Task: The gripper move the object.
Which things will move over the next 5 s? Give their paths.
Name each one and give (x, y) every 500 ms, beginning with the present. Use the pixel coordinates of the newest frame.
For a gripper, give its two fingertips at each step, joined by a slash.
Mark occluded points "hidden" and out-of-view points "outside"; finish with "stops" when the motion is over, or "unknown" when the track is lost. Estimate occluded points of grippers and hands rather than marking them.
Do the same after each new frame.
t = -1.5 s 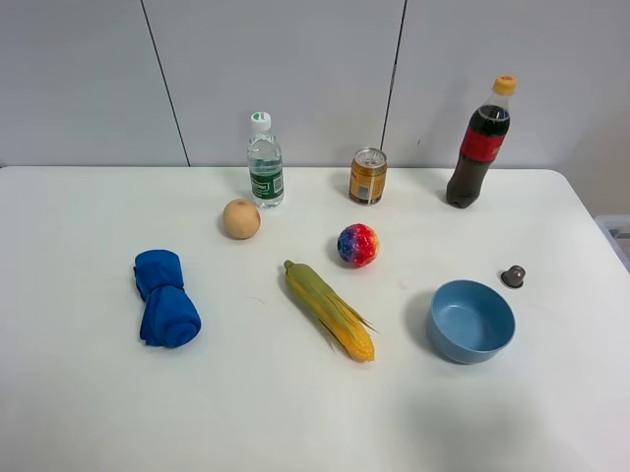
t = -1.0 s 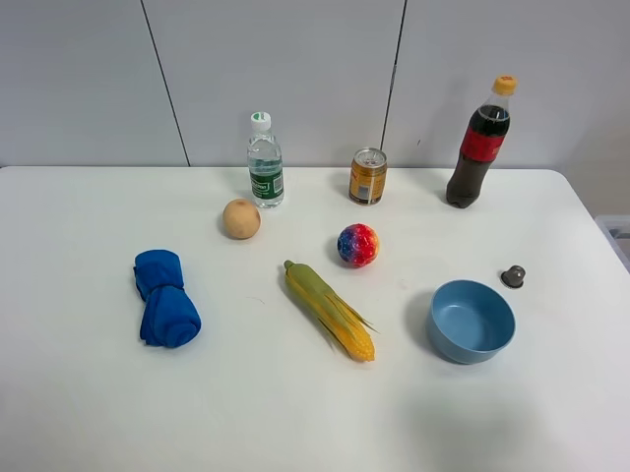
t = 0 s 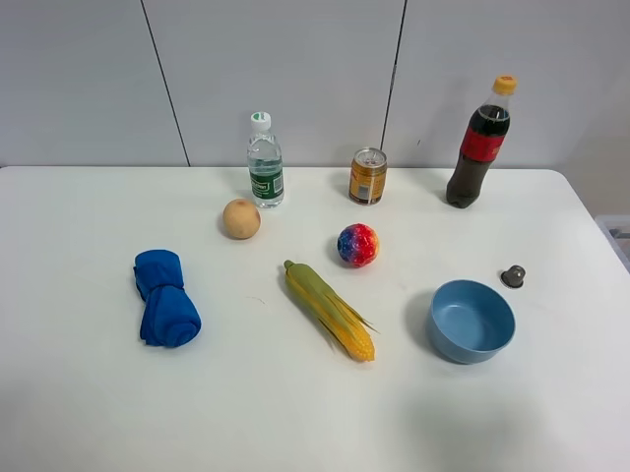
multicolored ball: (358, 245) (358, 245) (358, 245) (358, 245) (358, 245) (358, 245) (358, 245) (358, 246) (359, 245) (357, 228) (339, 198)
black gripper: outside outside (167, 185)/(160, 203) (217, 189)/(208, 211) (301, 197)/(288, 224) (384, 205)/(367, 237) (397, 219)/(380, 250) (394, 240)/(377, 267) (391, 245)/(374, 270) (385, 220)/(372, 246) (367, 181)/(358, 209)

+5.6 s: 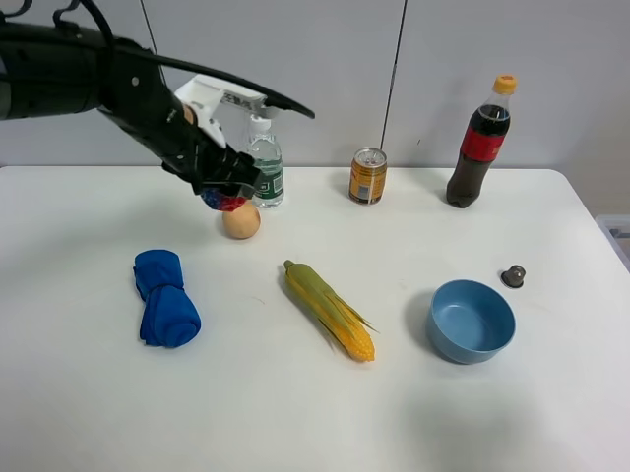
multicolored ball: (224, 191) (184, 178) (181, 186) (178, 192) (173, 192) (171, 197) (167, 206) stops
black gripper: (250, 163)/(247, 194) (201, 160)/(207, 183) (199, 177)/(207, 195) (196, 186)/(204, 203) (193, 185)/(198, 204) (186, 163)/(190, 185) (165, 120)/(172, 144) (107, 67)/(126, 102) (63, 41)/(91, 86) outside outside

